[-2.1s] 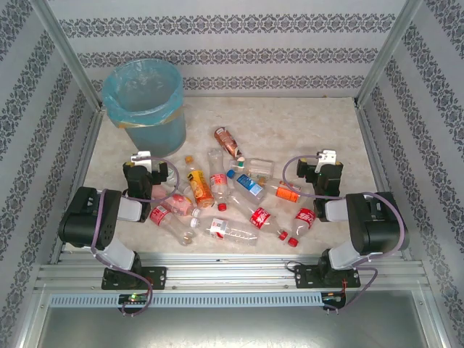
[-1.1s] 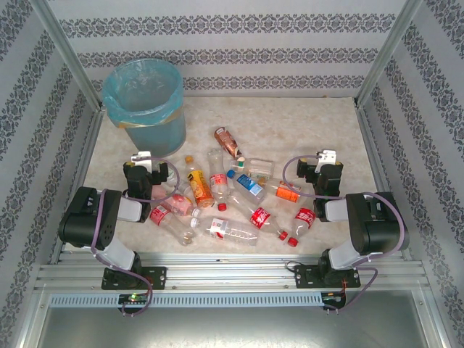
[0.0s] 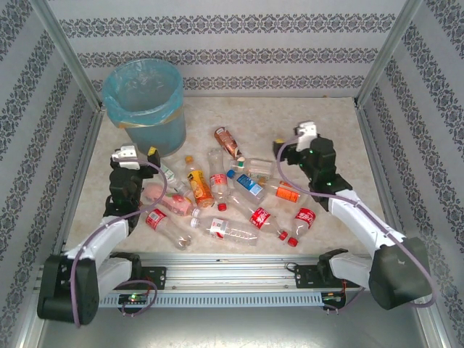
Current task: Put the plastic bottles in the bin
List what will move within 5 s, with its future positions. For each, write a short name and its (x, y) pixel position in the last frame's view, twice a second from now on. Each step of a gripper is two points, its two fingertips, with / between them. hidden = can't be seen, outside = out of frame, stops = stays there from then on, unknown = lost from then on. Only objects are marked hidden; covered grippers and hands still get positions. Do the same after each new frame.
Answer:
clear bottle with white cap: (227, 231) (227, 231) (227, 231) (227, 231) (225, 223) (220, 201) (210, 173) (201, 166) (194, 152) (172, 111) (152, 74)
robot's left gripper: (126, 151)/(151, 149) (156, 146)/(175, 147) (185, 135)/(195, 150) (173, 148)/(193, 165) (166, 146)/(189, 163) (157, 133)/(182, 146) (176, 131)/(183, 134) (180, 133)/(182, 134) (172, 117)/(174, 118) (118, 44)/(124, 44) (124, 40)/(131, 39)
robot's right gripper: (279, 140)/(303, 135) (225, 212)/(232, 187) (228, 240)/(229, 214) (230, 244)/(233, 222) (230, 241)/(234, 226) (225, 212)/(233, 197) (208, 184)/(217, 170) (199, 178)/(208, 165) (195, 171)/(213, 149) (216, 147)/(241, 125) (213, 158)/(237, 135)

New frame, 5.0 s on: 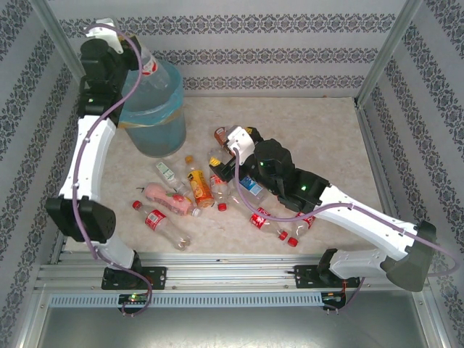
clear bottle with white cap: (152, 72) (154, 92) (151, 103) (150, 104) hidden hidden hidden hidden hidden hidden hidden
orange juice bottle with yellow cap: (199, 183) (199, 183) (199, 183) (199, 183) (199, 183) (199, 183) (199, 183) (199, 182) (200, 180) (198, 173) (196, 166)
robot's left gripper: (123, 39)/(130, 37) (146, 68)/(152, 67) (155, 81)/(162, 81) (157, 71)/(169, 71) (138, 56)/(153, 56) (148, 125)/(161, 126) (153, 161)/(166, 161) (151, 160)/(166, 160) (152, 161)/(167, 160) (148, 146)/(165, 146) (160, 128)/(174, 131)
robot's right gripper: (214, 158)/(237, 135) (209, 163)/(232, 142) (200, 178)/(221, 156) (197, 179)/(218, 156) (191, 174)/(212, 152) (187, 171)/(204, 159) (185, 186)/(202, 176) (190, 187)/(206, 178) (194, 186)/(207, 179) (194, 174)/(205, 168) (192, 170)/(202, 162)

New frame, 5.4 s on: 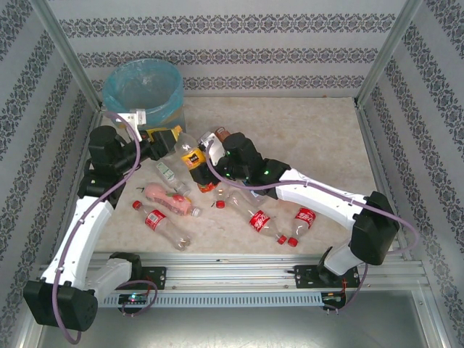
orange juice bottle with yellow cap: (194, 161) (191, 165) (183, 159) (162, 112) (146, 71) (152, 77) (160, 92) (160, 93) (160, 98) (156, 102) (156, 101)
robot's left gripper: (167, 130)/(177, 131) (173, 134)/(178, 134) (164, 131)/(169, 131) (130, 84)/(137, 84) (114, 44)/(122, 43) (128, 48)/(135, 47) (153, 78)/(159, 78) (155, 77)/(161, 78) (154, 80)/(160, 80) (156, 88)/(162, 88) (153, 86)/(162, 87)
robot's right gripper: (190, 170)/(200, 160) (186, 175)/(195, 165) (183, 177)/(198, 160) (193, 170)/(214, 151) (199, 172)/(220, 153) (202, 174)/(223, 155) (202, 176)/(223, 157) (202, 179)/(223, 162) stops

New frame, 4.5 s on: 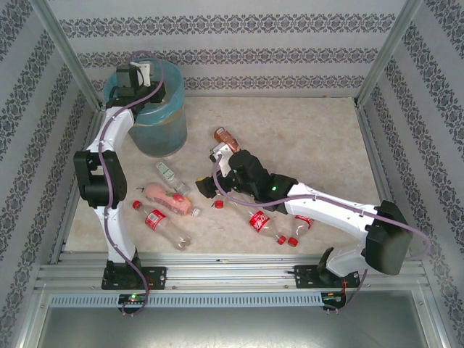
clear bottle with red cap and pale red label: (220, 176) (220, 176) (220, 176) (220, 176) (220, 176) (220, 176) (220, 176) (219, 176) (218, 175) (218, 171) (218, 161)
robot's left gripper: (156, 88)/(162, 88) (152, 86)/(163, 86) (151, 80)/(163, 79) (131, 58)/(147, 56) (128, 101)/(145, 99) (162, 148)/(178, 151) (162, 149)/(178, 153) (161, 150)/(178, 154) (160, 149)/(177, 154) (156, 144)/(175, 149) (169, 120)/(186, 126)
robot's right gripper: (199, 179)/(221, 163) (199, 179)/(220, 163) (197, 178)/(218, 161) (192, 176)/(213, 159) (177, 192)/(192, 175) (204, 171)/(225, 163) (208, 170)/(229, 164) (209, 167)/(228, 163) (211, 164)/(223, 162) (207, 156)/(216, 155) (210, 143)/(217, 141)

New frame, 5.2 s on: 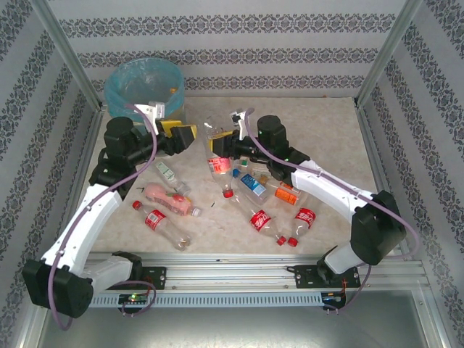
clear bottle with red cap and pale red label: (218, 157) (208, 163) (199, 166) (185, 140) (160, 87) (142, 66) (145, 83) (146, 99) (148, 102) stops
robot's left gripper: (182, 123)/(195, 127) (191, 130)/(201, 132) (193, 131)/(200, 133) (175, 107)/(185, 109) (128, 41)/(146, 42) (115, 26)/(132, 26) (126, 48)/(140, 48) (138, 73)/(152, 73) (144, 86)/(157, 86) (140, 87)/(153, 87) (136, 67)/(153, 66)
robot's right gripper: (209, 142)/(215, 139) (199, 150)/(204, 144) (190, 155)/(194, 149) (195, 147)/(212, 132) (237, 132)/(263, 125) (237, 134)/(262, 128) (213, 147)/(233, 138) (209, 147)/(229, 139) (209, 147)/(229, 140) (208, 149)/(228, 142) (204, 147)/(224, 141)

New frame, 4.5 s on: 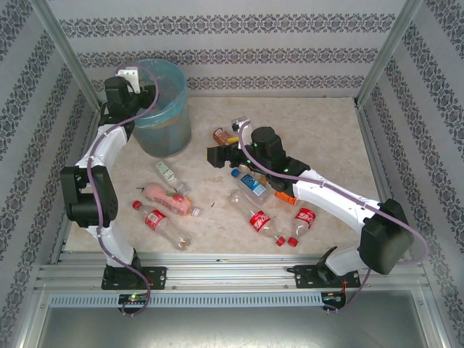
Coca-Cola bottle with red cap: (257, 217) (257, 217) (257, 217) (257, 217) (257, 217) (257, 217) (254, 220) (237, 197) (216, 164) (203, 146) (199, 147)
robot's left gripper: (140, 87)/(153, 87) (136, 67)/(153, 66) (143, 75)/(152, 75) (149, 77)/(161, 77) (203, 135)/(215, 141) (211, 159)/(225, 168) (204, 154)/(220, 164) (191, 129)/(214, 141) (179, 117)/(199, 124) (183, 115)/(195, 117) (183, 113)/(189, 115)
robot's right gripper: (208, 149)/(228, 142) (204, 147)/(223, 141) (204, 149)/(222, 143) (204, 160)/(222, 149) (240, 198)/(261, 190) (249, 219)/(267, 212) (247, 222)/(262, 216) (236, 211)/(249, 206) (205, 155)/(216, 150) (196, 151)/(206, 146) (191, 152)/(200, 146)

